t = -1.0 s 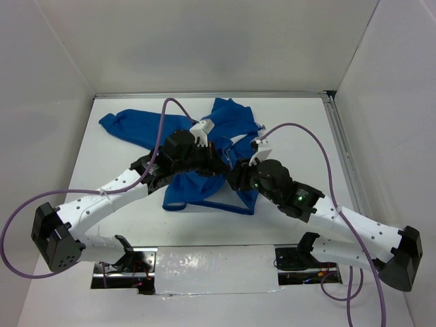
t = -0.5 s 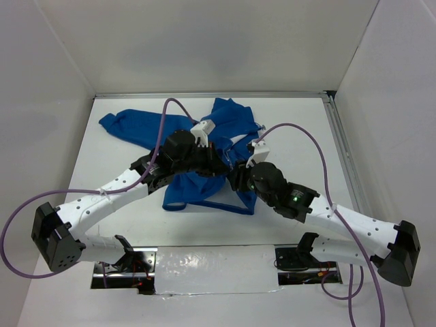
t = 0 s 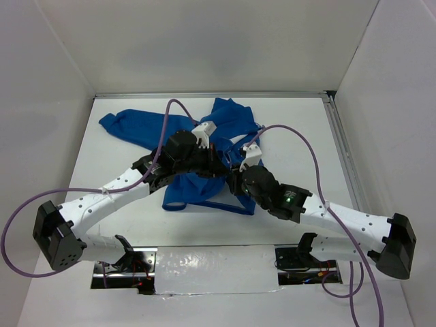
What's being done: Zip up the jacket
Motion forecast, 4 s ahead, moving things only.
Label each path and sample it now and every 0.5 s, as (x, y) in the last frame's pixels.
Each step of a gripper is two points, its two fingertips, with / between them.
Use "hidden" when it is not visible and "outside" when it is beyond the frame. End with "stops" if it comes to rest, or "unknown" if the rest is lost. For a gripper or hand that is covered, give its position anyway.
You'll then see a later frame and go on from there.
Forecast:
blue jacket: (202, 153) (202, 153) (203, 154) (204, 155) (204, 158) (204, 165) (204, 162) (208, 159) (208, 159)
robot's left gripper: (229, 171)/(229, 171) (229, 171)/(229, 171) (231, 174)/(231, 174) (229, 182)/(229, 183) (222, 202)/(222, 202) (212, 220)/(212, 220) (212, 215)/(212, 215) (203, 222)/(217, 231) (178, 202)/(197, 204)
robot's right gripper: (226, 178)/(231, 176) (232, 176)/(236, 175) (235, 175)/(235, 175) (236, 175)/(236, 175) (232, 165)/(232, 165) (234, 128)/(234, 128) (245, 90)/(245, 90) (268, 59)/(288, 69) (303, 98)/(322, 113)

